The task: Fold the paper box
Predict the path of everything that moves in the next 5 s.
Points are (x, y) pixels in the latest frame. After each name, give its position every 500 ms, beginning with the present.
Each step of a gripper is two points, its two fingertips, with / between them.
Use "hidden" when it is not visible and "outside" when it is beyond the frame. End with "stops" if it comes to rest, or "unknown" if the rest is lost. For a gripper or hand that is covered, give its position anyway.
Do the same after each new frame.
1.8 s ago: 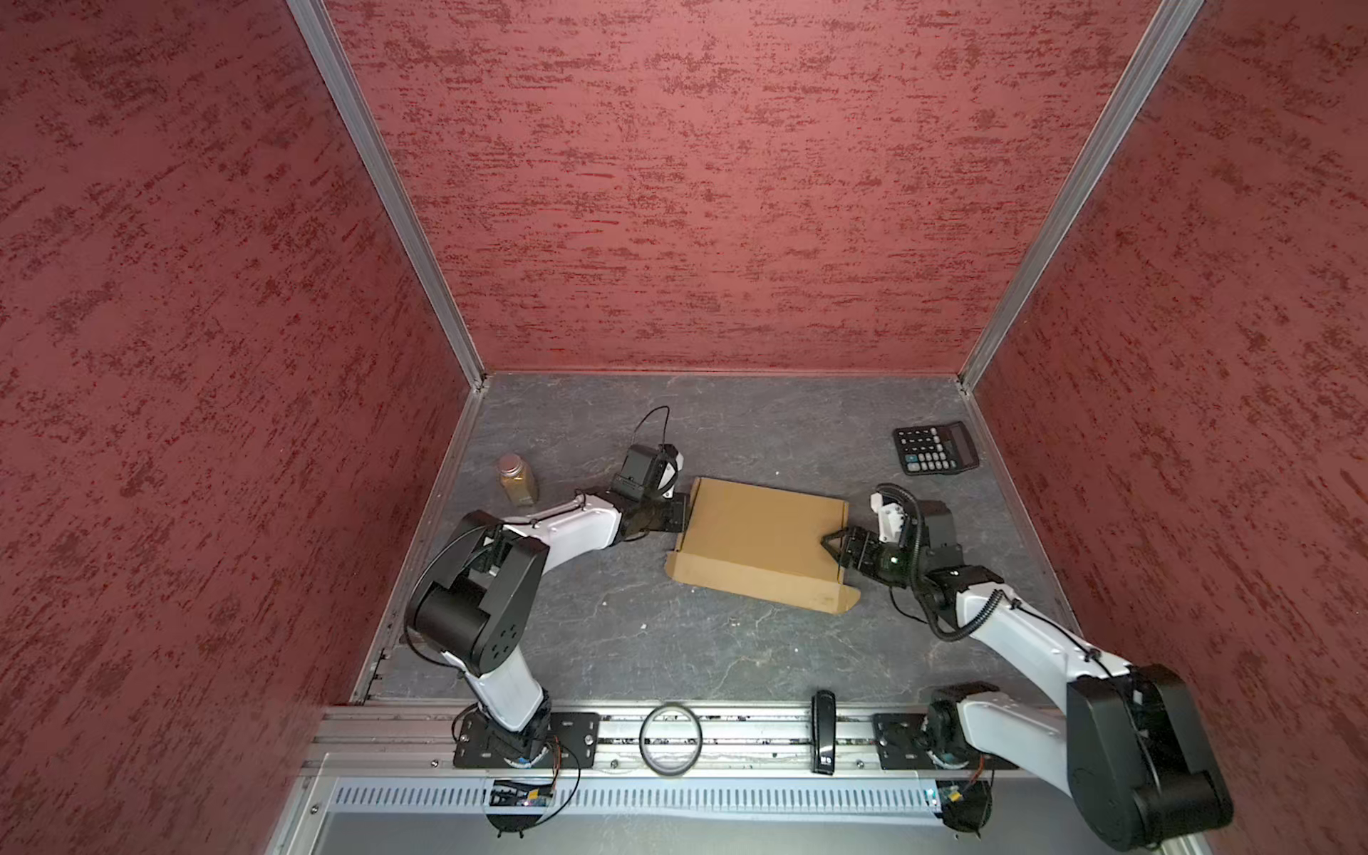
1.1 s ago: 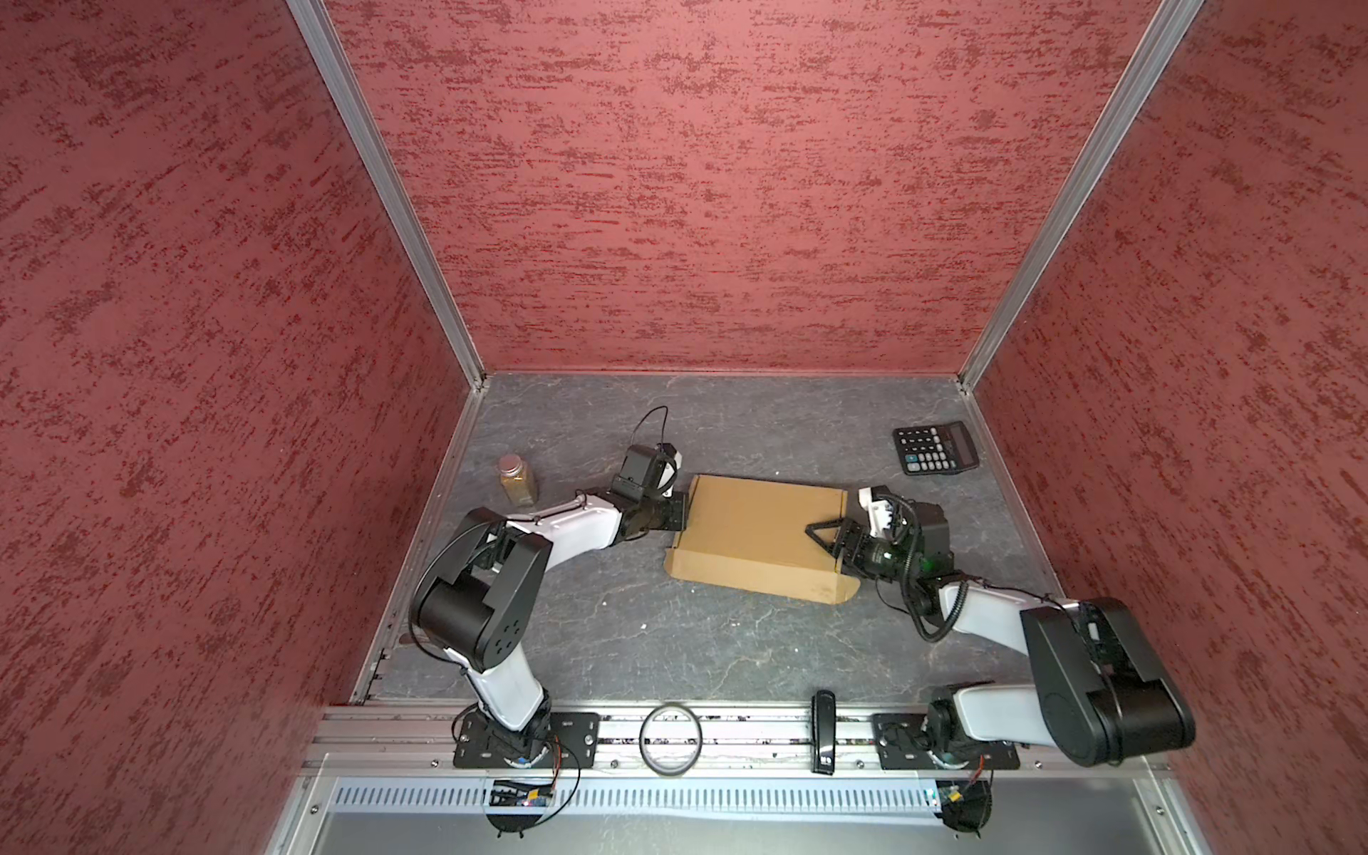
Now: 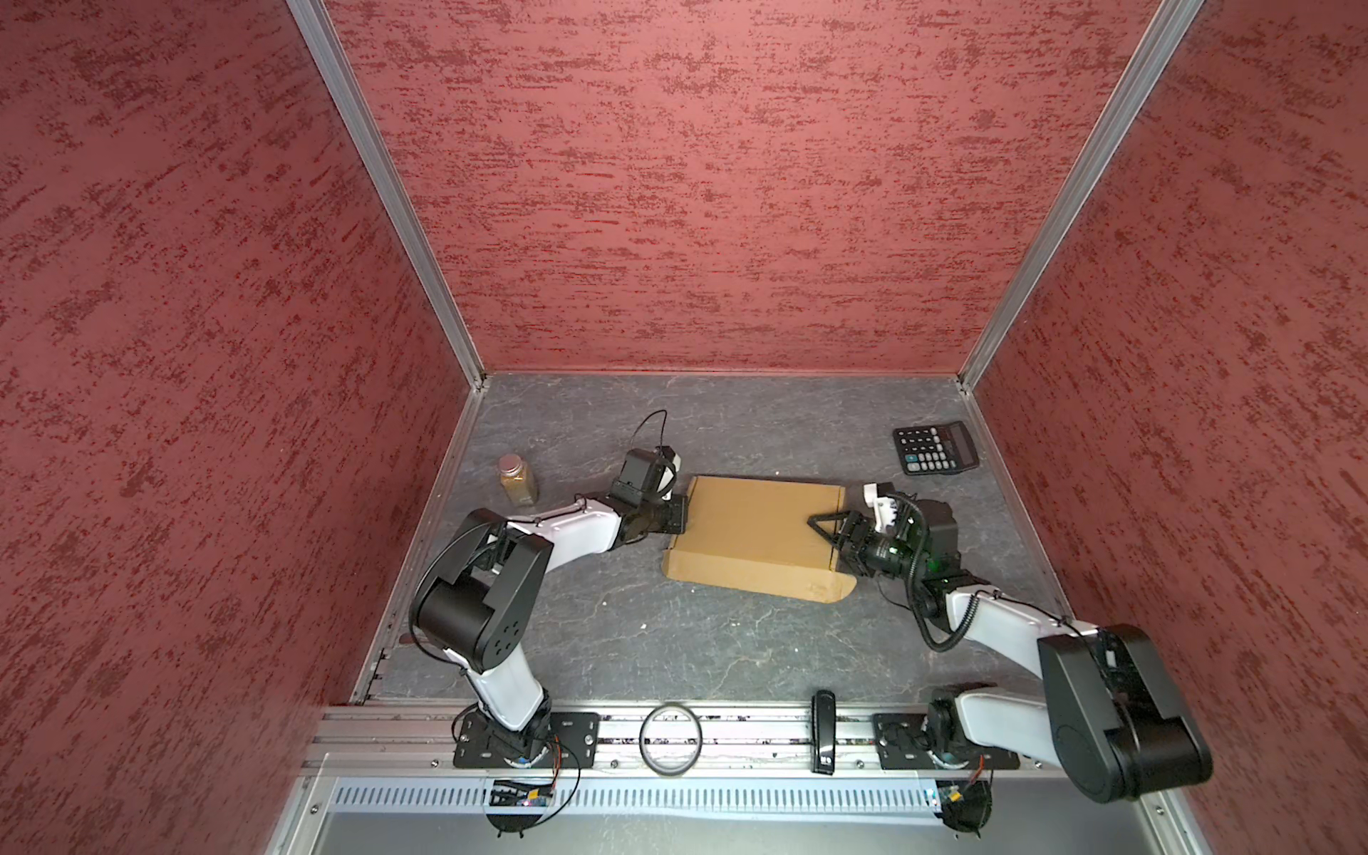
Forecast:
brown cardboard box: (759, 537) (759, 537) (762, 533) (763, 531) (762, 529) (761, 526) (760, 526) (759, 526) (755, 513) (748, 492) (752, 481)
robot's left gripper: (683, 513)/(685, 513) (683, 512)/(686, 512) (688, 510)/(691, 510) (689, 504)/(692, 505) (686, 501)/(691, 501) (681, 501)/(690, 502) (674, 500)/(690, 502) (686, 483)/(705, 486) (648, 460)/(670, 460) (617, 454)/(642, 450) (649, 443)/(663, 440)
robot's right gripper: (809, 520)/(821, 537) (807, 517)/(819, 537) (804, 516)/(816, 537) (801, 511)/(810, 530) (797, 513)/(805, 530) (798, 512)/(804, 526) (798, 512)/(804, 525) (795, 514)/(801, 527) (794, 511)/(799, 523) (790, 474)/(795, 485) (799, 463)/(799, 472)

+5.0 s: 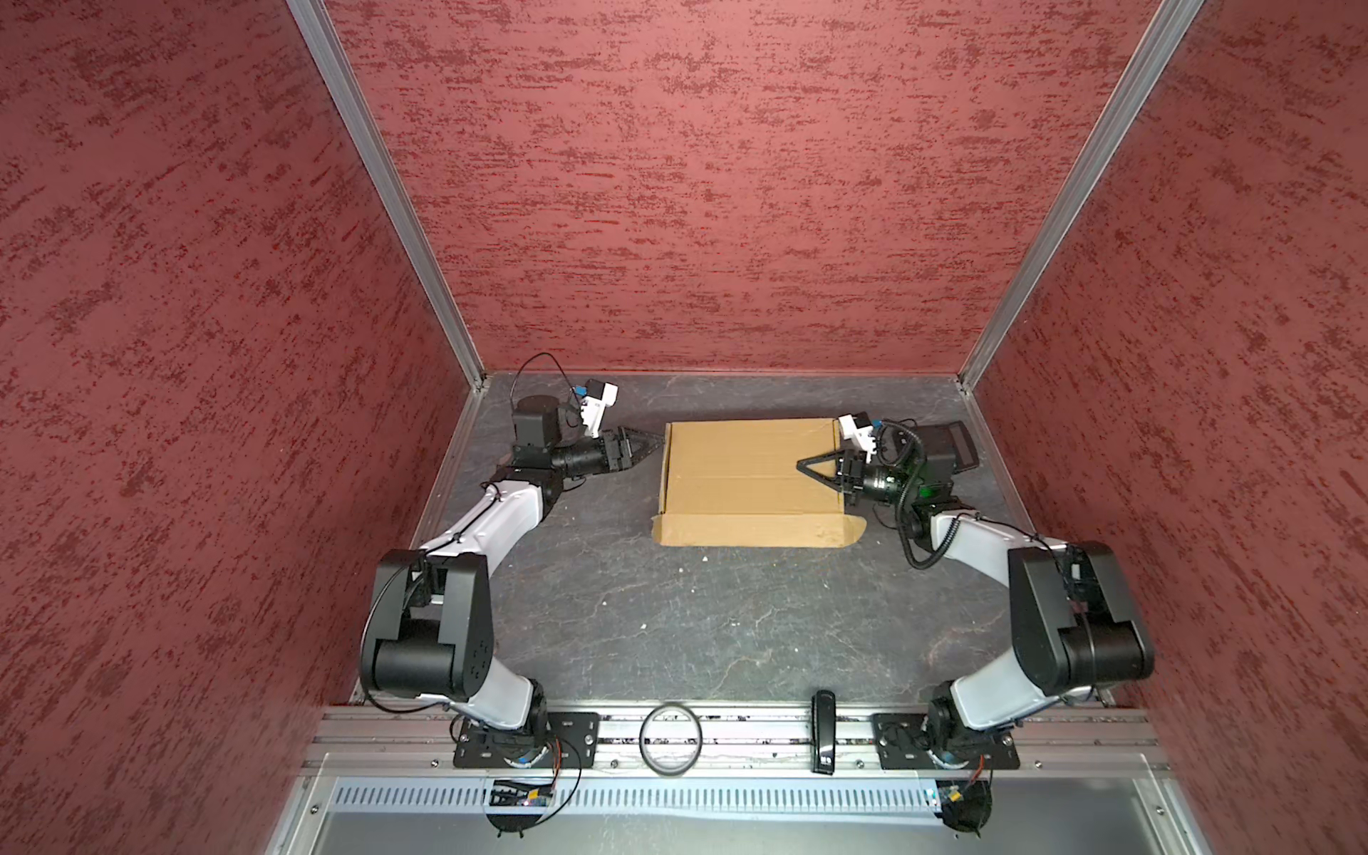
brown cardboard box: (752, 481) (755, 468) (757, 467) (761, 465) (764, 463) (765, 462) (764, 462) (749, 457) (732, 434) (720, 433) (711, 444)
robot's left gripper: (649, 443)/(663, 440) (668, 453)/(679, 451) (695, 456)/(704, 454) (705, 453)/(714, 451) (710, 453)/(718, 450) (712, 449)/(718, 446) (711, 447)/(715, 444) (696, 444)/(700, 441) (679, 428)/(684, 418) (675, 431)/(681, 412) (655, 451)/(659, 426)
robot's right gripper: (799, 463)/(799, 472) (804, 449)/(801, 456) (805, 448)/(802, 454) (809, 445)/(805, 451) (811, 445)/(807, 451) (812, 444)/(807, 451) (811, 443)/(806, 451) (824, 442)/(818, 451) (847, 432)/(853, 435) (858, 457)/(881, 454) (849, 497)/(877, 483)

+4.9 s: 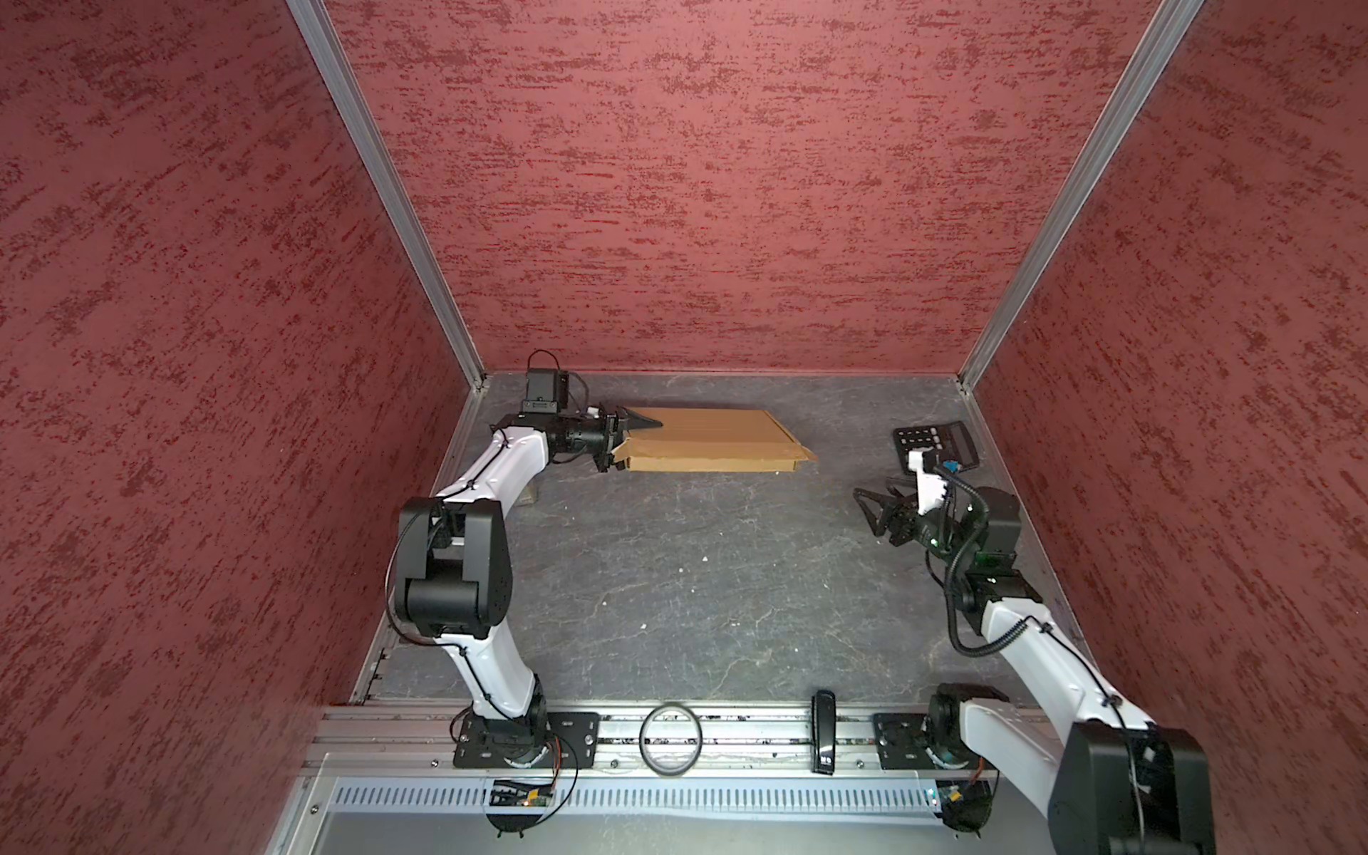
brown cardboard box: (710, 440) (715, 456) (716, 467) (716, 477) (718, 479) stops
robot's left gripper: (657, 450)/(661, 426) (658, 457)/(665, 430) (655, 469)/(663, 442) (661, 473)/(670, 446) (664, 481)/(673, 455) (665, 482)/(674, 456) (665, 491)/(673, 464) (666, 498)/(675, 471) (667, 498)/(676, 471) (666, 492)/(676, 465) (668, 487)/(679, 456)
robot's right gripper: (854, 490)/(882, 481) (824, 514)/(851, 489) (809, 527)/(832, 494) (791, 519)/(812, 481) (782, 519)/(801, 480) (780, 513)/(798, 476) (778, 517)/(795, 476) (776, 522)/(790, 481) stops

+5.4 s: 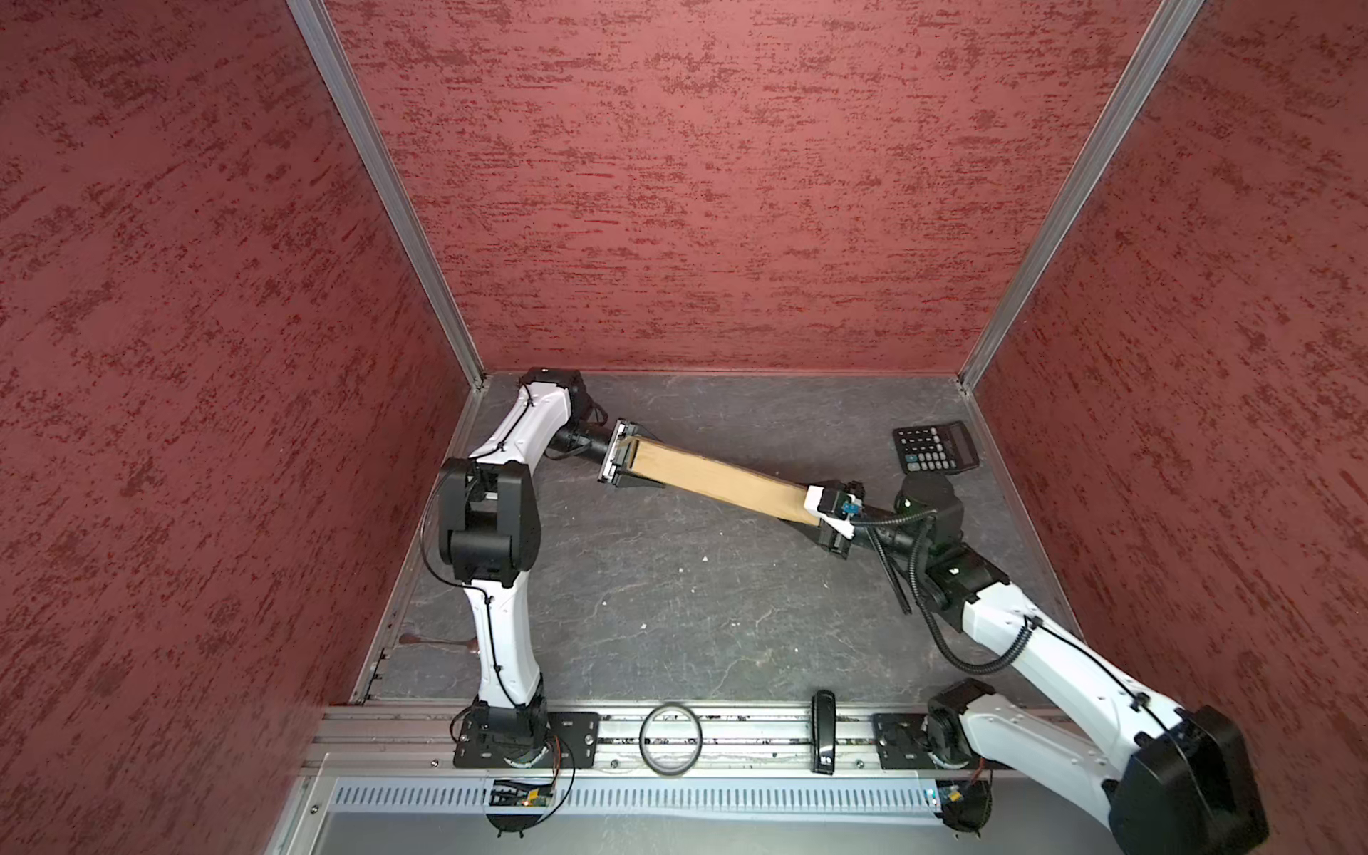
robot's left gripper: (664, 484)/(674, 451) (643, 475)/(651, 443) (603, 442)/(610, 414) (575, 382)/(582, 359) (610, 410)/(623, 395) (632, 434)/(654, 436) (633, 432)/(654, 438) (646, 438)/(664, 444) (653, 448)/(669, 453) stops

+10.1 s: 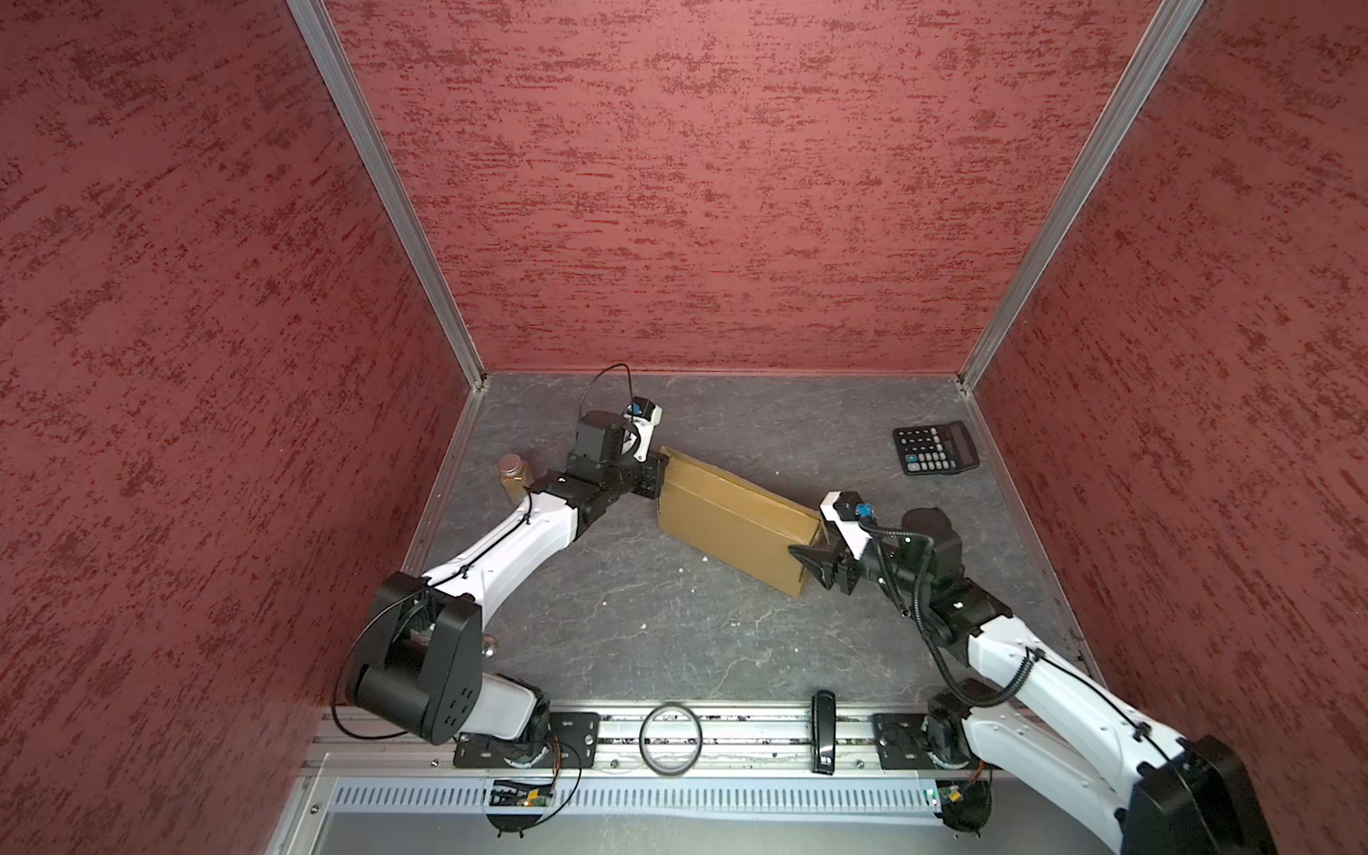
robot's right gripper: (788, 549)/(808, 520) (798, 542)/(819, 513) (809, 497)/(823, 485) (823, 520)/(839, 517) (820, 542)/(831, 541) (809, 545)/(818, 544) (805, 543)/(813, 542) (808, 537)/(816, 536) (826, 521)/(837, 521) stops

